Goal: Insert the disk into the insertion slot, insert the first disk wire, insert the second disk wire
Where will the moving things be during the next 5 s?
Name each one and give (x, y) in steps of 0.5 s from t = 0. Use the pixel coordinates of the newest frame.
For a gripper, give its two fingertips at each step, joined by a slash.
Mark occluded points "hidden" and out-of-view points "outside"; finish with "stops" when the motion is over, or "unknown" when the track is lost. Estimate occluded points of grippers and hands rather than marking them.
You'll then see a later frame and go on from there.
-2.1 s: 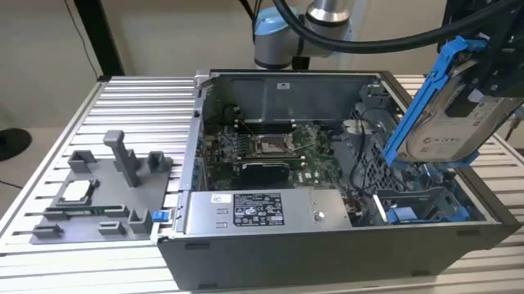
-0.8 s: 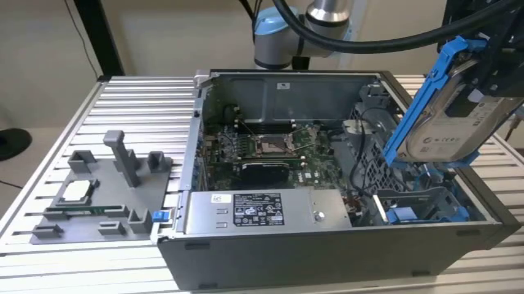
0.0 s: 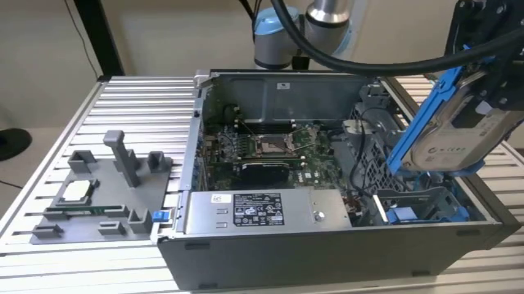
hard disk in blue caddy: (468, 120) (467, 129) (465, 136) (464, 138) (463, 140) (462, 142) (461, 144) (460, 147) (459, 148) (459, 151) (458, 153)
gripper: (459, 119)/(459, 119) (458, 129)/(458, 129) (457, 138)/(457, 138) (456, 140)/(456, 140) (456, 140)/(456, 140) (455, 141)/(455, 141) (454, 143)/(454, 143) (451, 147)/(451, 147) (452, 148)/(452, 148) (452, 151)/(452, 151) (451, 152)/(451, 152)

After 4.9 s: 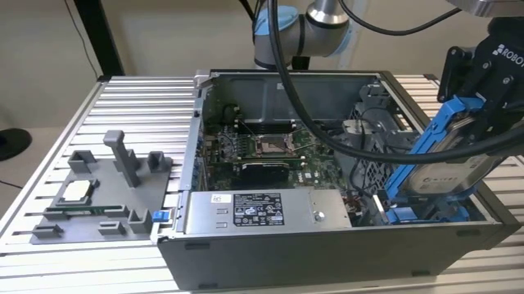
hard disk in blue caddy: (458, 153) (458, 154) (457, 155) (456, 156) (455, 157) (454, 159) (454, 160) (453, 161) (451, 162) stops
gripper: (451, 152)/(451, 152) (451, 153)/(451, 153) (450, 154)/(450, 154) (449, 156)/(449, 156) (449, 156)/(449, 156) (448, 157)/(448, 157) (448, 158)/(448, 158) (445, 159)/(445, 159) (442, 157)/(442, 157) stops

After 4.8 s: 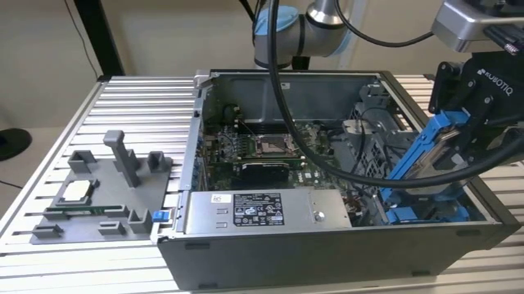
hard disk in blue caddy: (449, 163) (449, 164) (448, 166) (446, 167) (445, 169) (443, 170) (440, 171) (439, 174) (437, 178) (435, 182) (432, 185)
gripper: (441, 159)/(441, 159) (440, 159)/(440, 159) (440, 161)/(440, 161) (438, 163)/(438, 163) (437, 166)/(437, 166) (435, 168)/(435, 168) (433, 169)/(433, 169) (431, 171)/(431, 171) (430, 175)/(430, 175) (428, 179)/(428, 179) (425, 183)/(425, 183)

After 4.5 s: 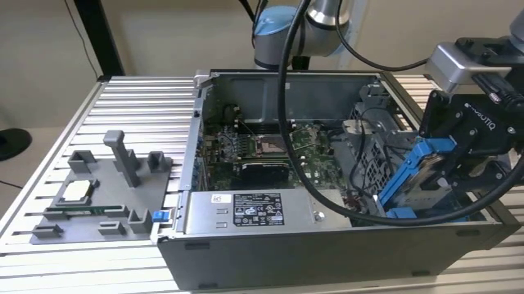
hard disk in blue caddy: (435, 182) (432, 185) (430, 188) (427, 192) (424, 195) (419, 201) (412, 210) (406, 219) (403, 223) stops
gripper: (428, 179)/(428, 179) (425, 183)/(425, 183) (423, 187)/(423, 187) (413, 157)/(446, 210) (414, 156)/(447, 210) (414, 155)/(448, 208) (417, 151)/(452, 204) (424, 139)/(461, 193) (425, 136)/(463, 189) (429, 132)/(467, 184) (426, 130)/(462, 180)

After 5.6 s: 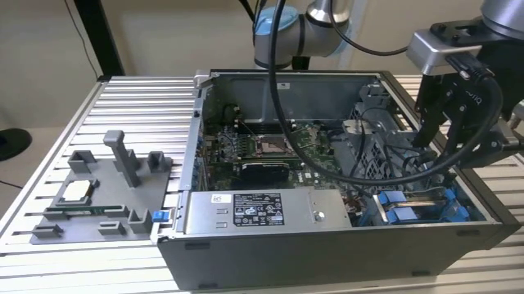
gripper: (419, 130)/(454, 177) (418, 131)/(456, 178) (417, 131)/(457, 178) (418, 131)/(459, 177) (423, 130)/(465, 177) (423, 130)/(465, 176) (438, 157)/(438, 157) (437, 157)/(437, 157) (421, 130)/(463, 176) stops

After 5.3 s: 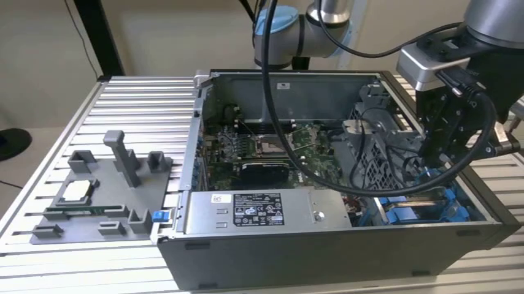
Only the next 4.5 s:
gripper: (418, 131)/(460, 177) (418, 132)/(459, 178) (433, 159)/(433, 159) (433, 161)/(433, 161) (434, 164)/(434, 164) (439, 168)/(439, 168) (443, 171)/(443, 171) (446, 173)/(446, 173) stops

